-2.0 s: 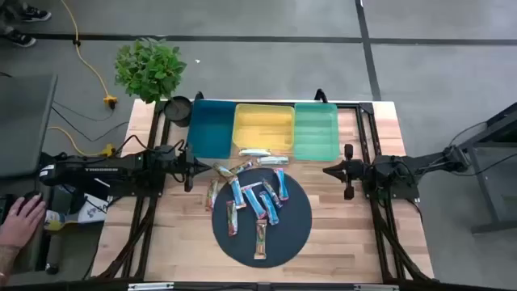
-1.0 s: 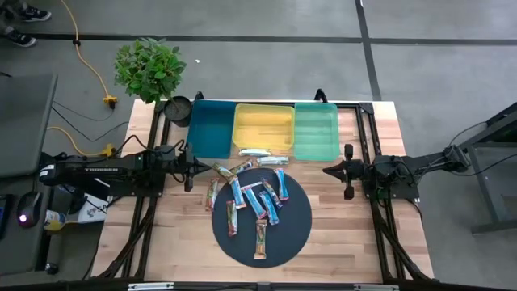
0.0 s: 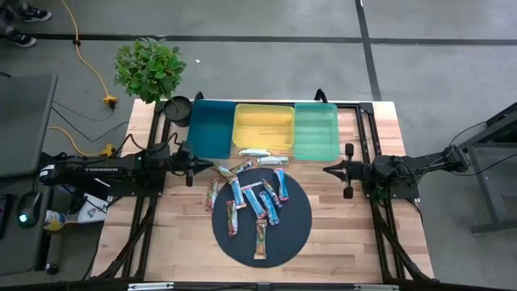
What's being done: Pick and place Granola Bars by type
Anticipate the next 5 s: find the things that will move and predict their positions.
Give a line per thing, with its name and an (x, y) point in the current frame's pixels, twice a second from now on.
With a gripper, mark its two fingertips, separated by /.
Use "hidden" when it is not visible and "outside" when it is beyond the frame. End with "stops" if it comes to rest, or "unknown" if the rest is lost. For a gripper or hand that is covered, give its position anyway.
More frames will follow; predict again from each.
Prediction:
robot's left gripper: (214, 165)/(214, 165) (214, 166)/(214, 166) (207, 144)/(207, 144) (181, 135)/(181, 135) (175, 134)/(175, 134) stops
robot's right gripper: (322, 169)/(322, 169) (323, 165)/(323, 165) (323, 172)/(323, 172) (330, 152)/(330, 152) (314, 131)/(314, 131) (284, 166)/(284, 166) (268, 165)/(268, 165) (286, 155)/(286, 155) (283, 173)/(294, 168) (279, 181)/(289, 179) (273, 184)/(283, 179)

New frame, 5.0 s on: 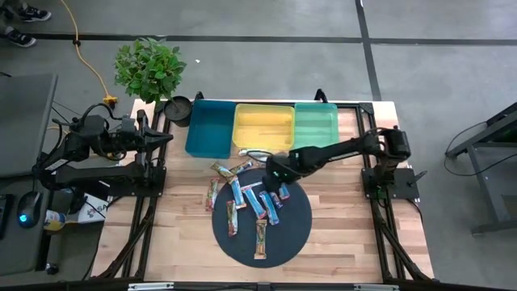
blue granola bar: (281, 184) (281, 184) (281, 184) (279, 184) (268, 168) (255, 150) (271, 126) (269, 105) (266, 124) hidden hidden
robot's right gripper: (273, 184)/(283, 179) (276, 181)/(287, 177) (274, 185)/(282, 182) (275, 185)/(278, 183) (256, 173)/(257, 173) (252, 149)/(252, 148) (267, 124)/(268, 124) (266, 111)/(267, 111) (267, 124)/(268, 122) (250, 133)/(253, 128) (247, 159)/(248, 152)

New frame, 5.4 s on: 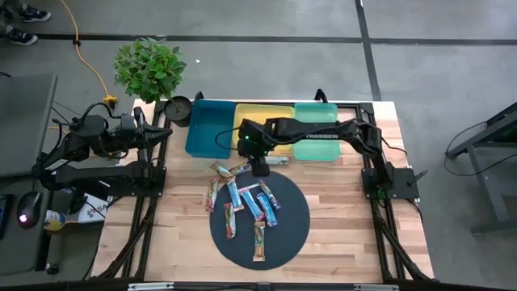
brown and navy granola bar: (242, 168) (242, 168) (242, 168) (242, 168) (241, 167) (236, 163) (215, 138) (206, 107) (208, 130) (212, 142) (213, 144)
gold and green granola bar: (222, 171) (222, 171) (222, 171) (222, 171) (221, 168) (217, 167) (208, 170) stops
robot's right gripper: (247, 164)/(246, 155) (246, 174)/(243, 165) (244, 172)/(241, 163) (245, 171)/(243, 162) (246, 168)/(245, 164) (244, 164)/(244, 162) (223, 140)/(223, 138) (213, 114)/(214, 112) (215, 135)/(216, 133) (212, 136)/(214, 130) (245, 160)/(247, 151)

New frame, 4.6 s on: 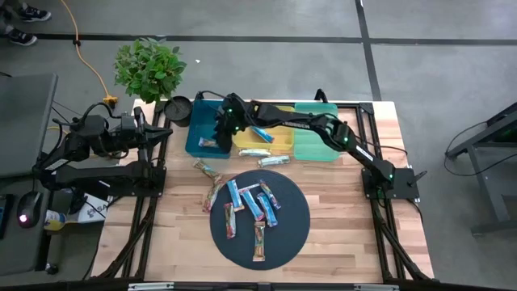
brown and navy granola bar: (269, 195) (269, 195) (269, 195) (269, 195) (269, 195) (269, 195) (269, 195) (269, 196) (266, 198) (254, 175) (240, 150)
robot's right gripper: (211, 137)/(213, 131) (257, 166)/(260, 157) (268, 189)/(275, 180) (263, 192)/(271, 187) (262, 191)/(268, 186) (262, 190)/(267, 186) (261, 189)/(264, 187) (261, 192)/(264, 188) (259, 198)/(263, 192) (260, 197)/(261, 195) (237, 176)/(238, 175)

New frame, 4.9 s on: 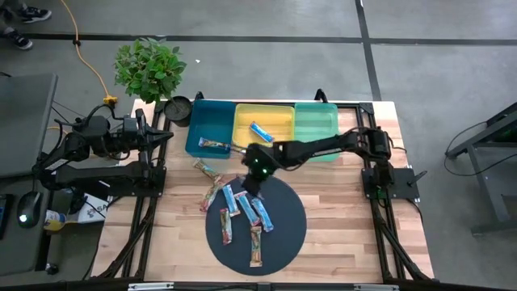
brown and navy granola bar: (242, 151) (231, 143) (219, 136) (211, 139) (200, 137) stops
robot's right gripper: (243, 185)/(244, 183) (222, 123)/(223, 122) (206, 125)/(207, 124) (208, 138)/(210, 133) (208, 137)/(210, 129) (264, 170)/(268, 162) (257, 190)/(262, 182) (263, 173)/(268, 167) (275, 176)/(275, 167) (272, 167)/(272, 158) (274, 163)/(274, 154)

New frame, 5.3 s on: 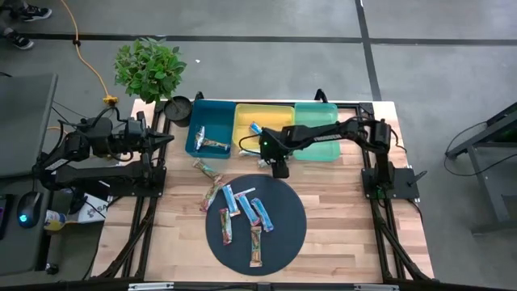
silver granola bar: (273, 161) (274, 164) (274, 166) (265, 173) (254, 163) (246, 141) (257, 113) (299, 101) (316, 110) (311, 123) (316, 132)
robot's right gripper: (272, 166)/(271, 157) (271, 169)/(271, 161) (271, 170)/(272, 166) (261, 178)/(261, 176) (248, 170)/(247, 170) (239, 144)/(238, 143) (247, 113)/(247, 112) (300, 93)/(303, 91) (311, 112)/(314, 110) (307, 121)/(310, 119) (311, 122)/(315, 120)

